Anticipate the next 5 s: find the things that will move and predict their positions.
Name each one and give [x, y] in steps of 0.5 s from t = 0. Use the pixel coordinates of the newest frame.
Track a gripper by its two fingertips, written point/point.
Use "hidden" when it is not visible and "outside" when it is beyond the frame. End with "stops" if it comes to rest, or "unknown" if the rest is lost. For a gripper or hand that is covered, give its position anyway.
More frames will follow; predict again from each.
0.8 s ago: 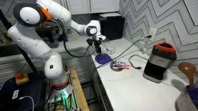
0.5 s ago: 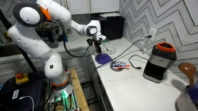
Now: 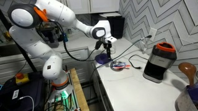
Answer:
orange-handled utensil: [121, 67] [121, 67] [121, 67] [121, 67] [122, 67] [124, 62] [117, 48] [112, 41] [114, 41] [115, 42] [112, 42]
gripper: [110, 61]/[109, 56] [121, 67]/[122, 61] [126, 68]/[129, 62] [127, 68]/[128, 64] [128, 68]/[128, 66] [132, 62]/[132, 61] [126, 44]/[127, 43] [117, 38]/[118, 37] [120, 40]/[120, 39] [121, 40]/[121, 39] [117, 40]/[117, 39]

